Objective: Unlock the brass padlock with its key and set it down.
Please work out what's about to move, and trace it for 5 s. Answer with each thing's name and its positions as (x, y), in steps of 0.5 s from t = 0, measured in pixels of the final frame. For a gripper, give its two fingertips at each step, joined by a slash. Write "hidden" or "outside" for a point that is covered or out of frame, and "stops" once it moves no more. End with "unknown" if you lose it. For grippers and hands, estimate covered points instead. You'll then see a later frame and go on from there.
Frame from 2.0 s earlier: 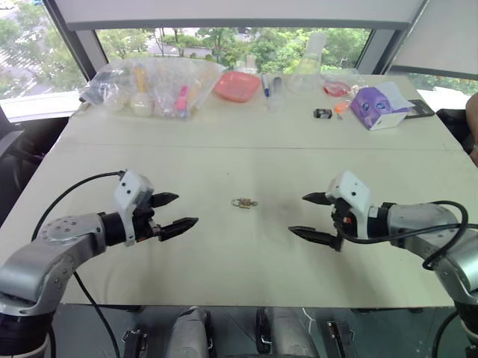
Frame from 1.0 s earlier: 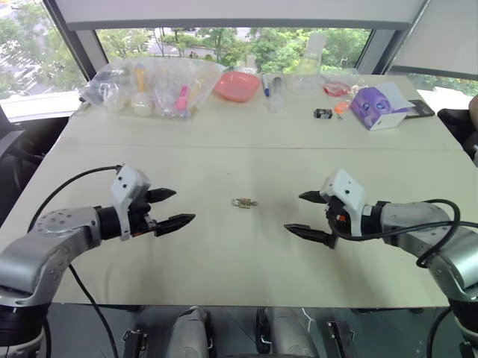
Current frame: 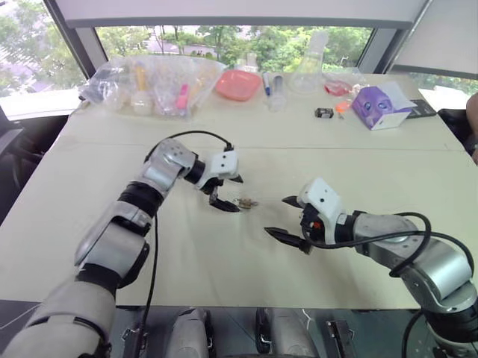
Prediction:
brass padlock: (242, 203) (247, 204) (248, 193) (236, 170) (242, 168) (244, 167) (245, 166) (244, 165) (243, 168) stops
small silver key: (254, 204) (258, 205) (258, 194) (248, 169) (256, 168) (258, 167) (259, 164) (258, 164) (256, 166) stops
left gripper: (243, 182)/(240, 210) (250, 193)/(249, 210) (253, 189)/(252, 199) (243, 165)/(242, 176) (250, 161)/(250, 175) (252, 160)/(251, 175) (252, 158)/(251, 173) (251, 157)/(250, 172) (250, 160)/(249, 175) stops
right gripper: (282, 200)/(264, 228) (285, 201)/(266, 228) (282, 193)/(261, 214) (274, 171)/(254, 180) (268, 164)/(250, 168) (263, 165)/(253, 167) (261, 168)/(254, 169) (259, 168)/(253, 169) (258, 168)/(252, 169) stops

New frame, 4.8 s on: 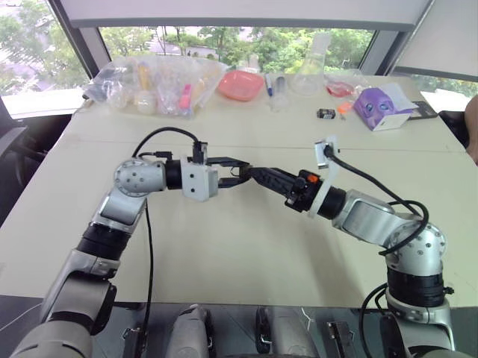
brass padlock: (242, 172) (244, 167) (246, 161) (244, 160) (238, 160) (242, 163) (248, 167) (249, 166) (251, 161) (253, 157) (251, 161)
small silver key: (255, 172) (257, 166) (258, 161) (256, 161) (251, 161) (256, 164) (262, 168) (264, 167) (266, 162) (267, 158) (266, 163)
left gripper: (249, 164)/(249, 179) (251, 159)/(250, 174) (252, 154)/(250, 169) (250, 153)/(248, 167) (245, 153)/(243, 167) (249, 156)/(247, 171) (256, 159)/(252, 176) (252, 154)/(251, 177) (239, 144)/(247, 170) (226, 134)/(243, 162) (226, 130)/(245, 158)
right gripper: (254, 169)/(249, 171) (257, 164)/(253, 166) (260, 159)/(257, 160) (260, 157)/(258, 159) (268, 161)/(258, 164) (268, 166)/(248, 171) (258, 166)/(243, 171) (255, 165)/(245, 170) (256, 161)/(247, 165) (258, 157)/(249, 160) (256, 163)/(247, 166)

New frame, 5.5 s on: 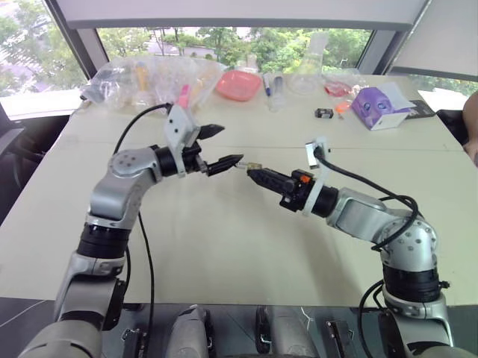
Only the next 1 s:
brass padlock: (250, 166) (259, 182) (263, 191)
small silver key: (265, 169) (271, 184) (273, 196)
left gripper: (225, 128)/(244, 156) (212, 164)/(227, 191) (207, 181)/(222, 207)
right gripper: (255, 169)/(246, 172) (263, 181)/(256, 184) (277, 194)/(270, 196)

